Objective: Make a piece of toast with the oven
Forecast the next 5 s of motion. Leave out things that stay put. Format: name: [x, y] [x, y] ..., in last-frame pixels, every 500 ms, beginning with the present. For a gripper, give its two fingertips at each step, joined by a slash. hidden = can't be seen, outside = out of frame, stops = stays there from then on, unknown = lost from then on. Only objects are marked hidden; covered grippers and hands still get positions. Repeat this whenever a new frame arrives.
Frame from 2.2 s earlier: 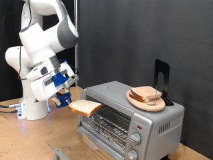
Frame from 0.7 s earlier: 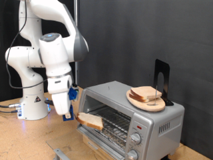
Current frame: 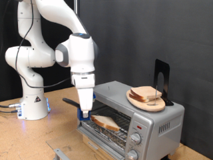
slice of bread: [105, 123] [118, 118] [120, 119] stops
spatula with black handle and blue grip block: [86, 113] [94, 108] [84, 109] [73, 109] [68, 106] [64, 100] [61, 94] [64, 89] [68, 83] [74, 78] [89, 77]
gripper: [85, 116]/[84, 111] [95, 110]/[94, 106] [84, 112]/[83, 107] [71, 113]/[72, 107] [66, 110]/[68, 104] [61, 103]/[63, 97] [58, 98]/[61, 93] [61, 89]/[63, 84] [62, 81]/[64, 76] [74, 79]/[73, 74] [94, 71]/[93, 67]

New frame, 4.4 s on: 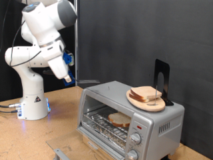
spatula with black handle and blue grip block: [71, 78] [86, 77] [100, 75] [108, 77] [109, 83] stops
gripper: [69, 80]/[69, 75] [91, 71]/[91, 67] [101, 74]/[101, 70] [106, 79]/[105, 75] [109, 83]/[108, 79] [111, 83]/[109, 76] [108, 78]/[106, 71] [92, 73]/[92, 66] [73, 68]/[75, 61] [68, 74]/[72, 66] [58, 87]/[65, 75]

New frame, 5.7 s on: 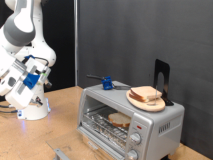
glass oven door: [83, 151] [83, 151] [83, 151] [83, 151] [83, 151] [83, 151] [83, 151] [83, 147] [85, 141] [90, 134] [95, 127]
gripper: [42, 104]/[50, 88] [43, 101]/[49, 84] [30, 106]/[35, 86] [32, 110]/[39, 90] [29, 135]/[40, 115] [32, 146]/[43, 127] [47, 147]/[56, 128] [51, 144]/[59, 125] [63, 119]/[64, 99] [73, 103]/[73, 84] [76, 100]/[76, 81]

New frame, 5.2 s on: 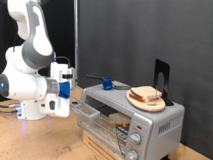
glass oven door: [97, 124] [101, 122] [105, 120] stops
gripper: [76, 102]/[76, 83] [86, 100]/[85, 81] [92, 97]/[91, 78] [79, 99]/[79, 80] [75, 98]/[75, 78] [75, 100]/[74, 79] [74, 104]/[75, 83] [74, 127]/[79, 104] [81, 142]/[85, 117] [84, 152]/[92, 128] outside/[96, 137]

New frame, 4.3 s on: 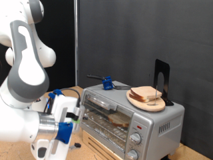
gripper: [80, 144]/[86, 120] outside/[96, 135] outside/[100, 139] outside/[102, 141] outside/[107, 148] outside/[108, 151] outside/[110, 150] outside/[121, 147] outside/[129, 143] outside/[129, 142] [131, 159]/[130, 146]

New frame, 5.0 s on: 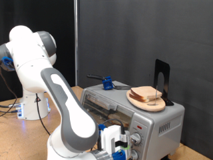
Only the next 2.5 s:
gripper: [131, 159]/[130, 146] [130, 157]/[130, 154] [131, 157]/[130, 154] [130, 157]/[130, 154] [129, 157]/[128, 149] [127, 159]/[123, 137]

